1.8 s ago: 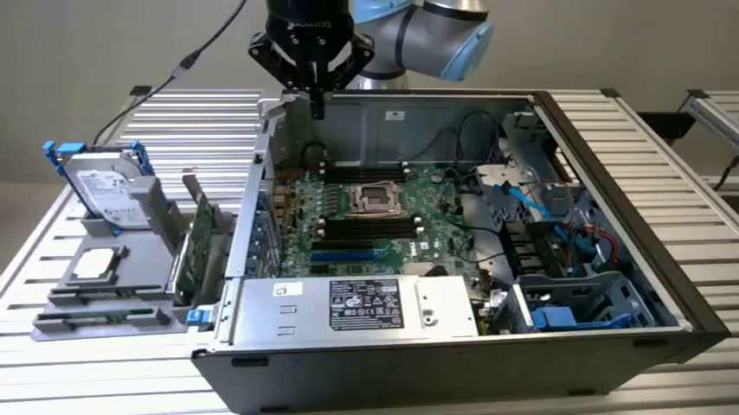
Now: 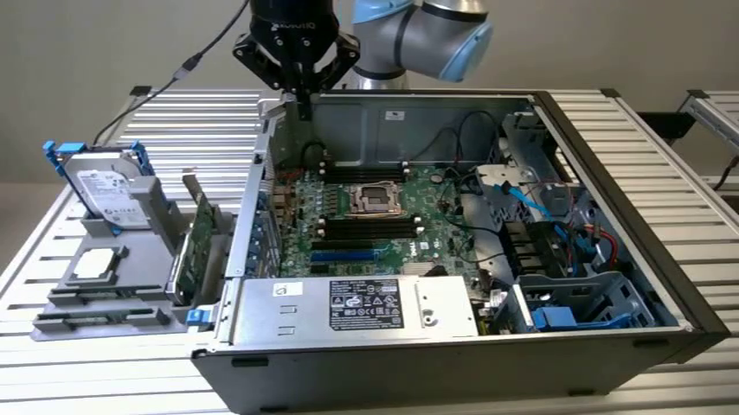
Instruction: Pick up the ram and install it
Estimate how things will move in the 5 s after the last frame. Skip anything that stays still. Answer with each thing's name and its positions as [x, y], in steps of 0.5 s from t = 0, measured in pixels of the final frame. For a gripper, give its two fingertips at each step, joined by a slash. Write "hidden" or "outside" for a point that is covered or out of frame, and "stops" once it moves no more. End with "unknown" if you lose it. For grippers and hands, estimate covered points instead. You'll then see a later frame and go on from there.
gripper: [306, 115]/[306, 115] [287, 117]/[286, 117] [268, 120]/[268, 120] [255, 123]/[255, 123] [248, 125]/[247, 125] [240, 127]/[240, 127] [233, 130]/[233, 130] [227, 133]/[226, 133] [219, 137]/[218, 137] [210, 140]/[209, 140] [199, 143]/[199, 143]

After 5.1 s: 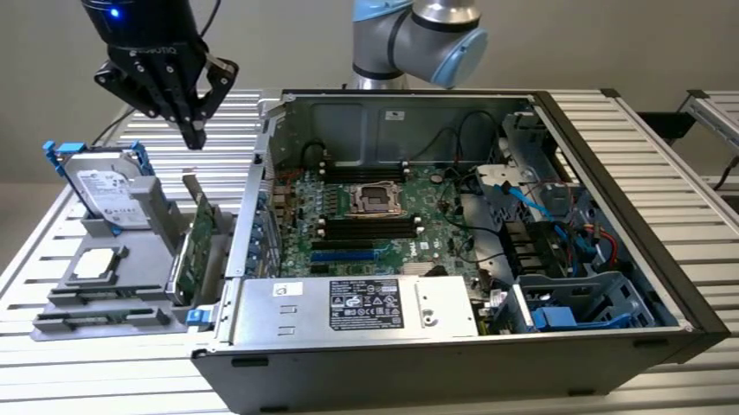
gripper: [198, 143]/[197, 143] [190, 146]/[189, 146] [182, 148]/[181, 148] [171, 151]/[171, 151] [159, 153]/[159, 153] [148, 156]/[147, 156] [134, 159]/[134, 159] [121, 163]/[120, 163] [108, 167]/[108, 167] [97, 172]/[96, 172] [86, 179]/[86, 179]

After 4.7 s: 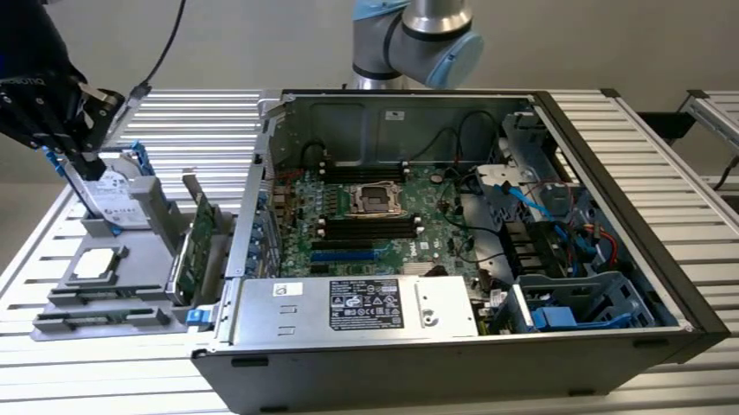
gripper: [93, 175]/[92, 175] [82, 181]/[82, 181] [75, 187]/[74, 187] [75, 187]/[74, 186] [75, 187]/[74, 186] [75, 187]/[74, 187] [74, 188]/[74, 188] [76, 192]/[76, 192] [78, 195]/[78, 195] [80, 199]/[80, 199] [83, 202]/[82, 202]

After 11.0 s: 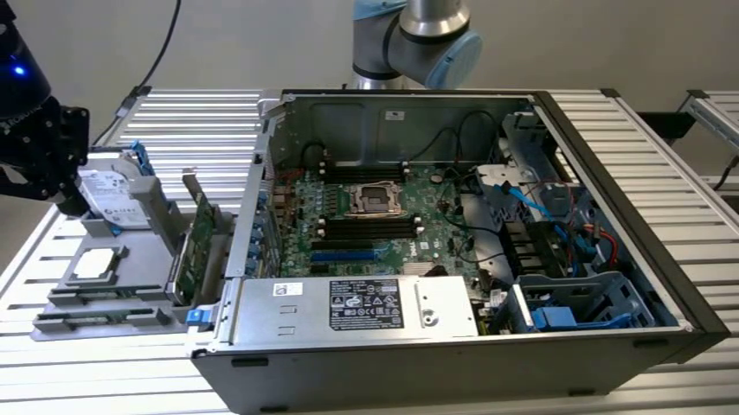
gripper: [76, 211]/[76, 211] [77, 212]/[77, 212] [78, 212]/[78, 213] [79, 213]/[78, 213] [81, 209]/[76, 218] [79, 212]/[71, 225] [72, 223]/[64, 237] [71, 237]/[63, 252] [72, 247]/[65, 263] [73, 260]/[65, 275] [77, 268]/[69, 284]

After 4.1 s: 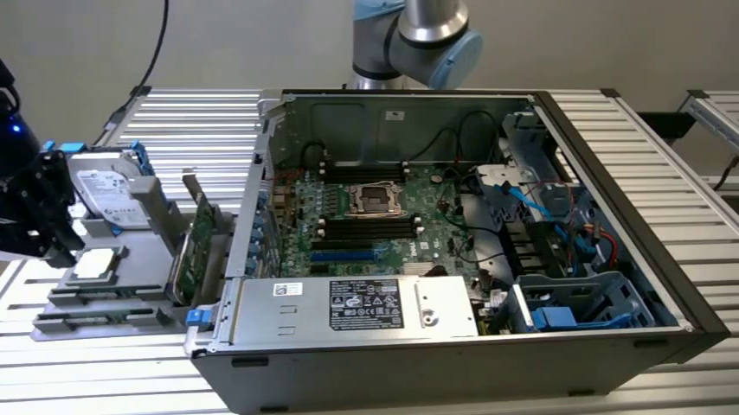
gripper: [72, 250]/[65, 265] [73, 262]/[66, 277] [78, 270]/[70, 285] [84, 274]/[77, 290] [88, 279]/[82, 294] [93, 283]/[86, 299] [96, 287]/[90, 303] [100, 291]/[94, 307] [103, 295]/[97, 310] [106, 299]/[100, 314] [105, 302]/[99, 317]

